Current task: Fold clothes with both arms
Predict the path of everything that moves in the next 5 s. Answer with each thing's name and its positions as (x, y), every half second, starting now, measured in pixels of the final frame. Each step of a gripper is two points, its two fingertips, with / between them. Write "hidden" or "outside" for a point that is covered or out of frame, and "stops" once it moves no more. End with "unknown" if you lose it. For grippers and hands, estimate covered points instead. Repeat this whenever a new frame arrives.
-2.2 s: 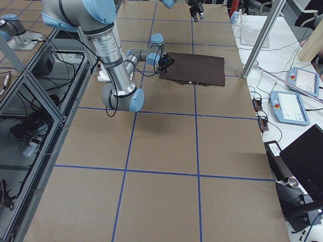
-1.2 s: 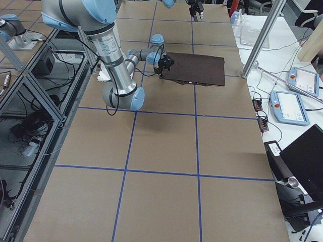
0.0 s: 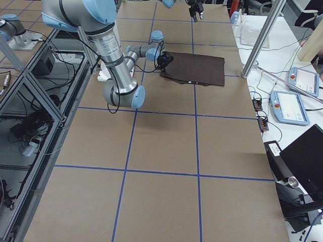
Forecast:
dark brown shirt: (193, 69) (190, 70) (188, 71) (185, 73) (185, 73) (185, 73) (182, 72) (179, 71) (180, 71) (183, 72) (185, 72)
robot's left gripper: (196, 23)/(202, 20) (192, 28)/(198, 27) (177, 42)/(182, 43) (167, 50)/(171, 53) (160, 54)/(164, 57) (155, 58)/(157, 60) (155, 59)/(155, 59) (149, 52)/(149, 52) (160, 45)/(160, 45) (180, 46)/(180, 46) (193, 50)/(194, 50)
robot's right gripper: (164, 72)/(164, 72) (159, 73)/(159, 73) (156, 72)/(156, 72) (156, 72)/(156, 72) (156, 72)/(156, 72) (156, 72)/(156, 72) (156, 72)/(155, 72) (151, 67)/(151, 68) (162, 62)/(162, 62) (183, 64)/(182, 64) (195, 69)/(194, 69)

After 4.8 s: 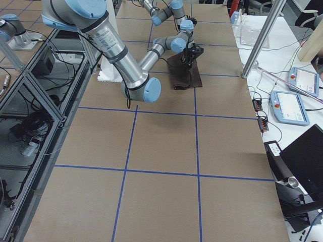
dark brown shirt: (185, 72) (186, 72) (187, 72) (187, 72) (187, 72) (189, 71) (192, 69) stops
robot's left gripper: (189, 48)/(189, 48) (202, 49)/(205, 50) (202, 44)/(205, 44) (190, 55)/(190, 56) (185, 67)/(185, 67) (195, 66)/(195, 66) (210, 57)/(210, 58) (220, 47)/(220, 47) (222, 35)/(222, 35) (219, 14)/(219, 14) outside
robot's right gripper: (190, 67)/(190, 67) (209, 66)/(205, 70) (209, 59)/(203, 66) (200, 64)/(197, 68) (199, 67)/(195, 73) (200, 67)/(193, 75) (200, 67)/(193, 76) (201, 67)/(194, 75) (205, 77)/(199, 86) (213, 98)/(210, 110) (214, 114)/(214, 127)

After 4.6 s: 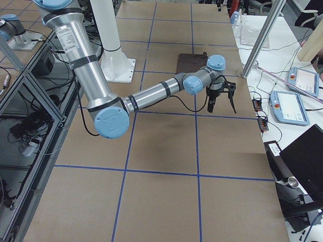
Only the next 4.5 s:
robot's left gripper: (219, 12)/(219, 12) outside outside outside outside outside outside outside/(196, 2) stops
robot's right gripper: (213, 100)/(211, 112) (213, 115)/(214, 129) (209, 122)/(212, 137) (207, 124)/(209, 139) (205, 127)/(207, 142) (203, 127)/(206, 142) (201, 119)/(204, 134) (200, 119)/(203, 134) (200, 120)/(203, 135) (200, 122)/(202, 137)

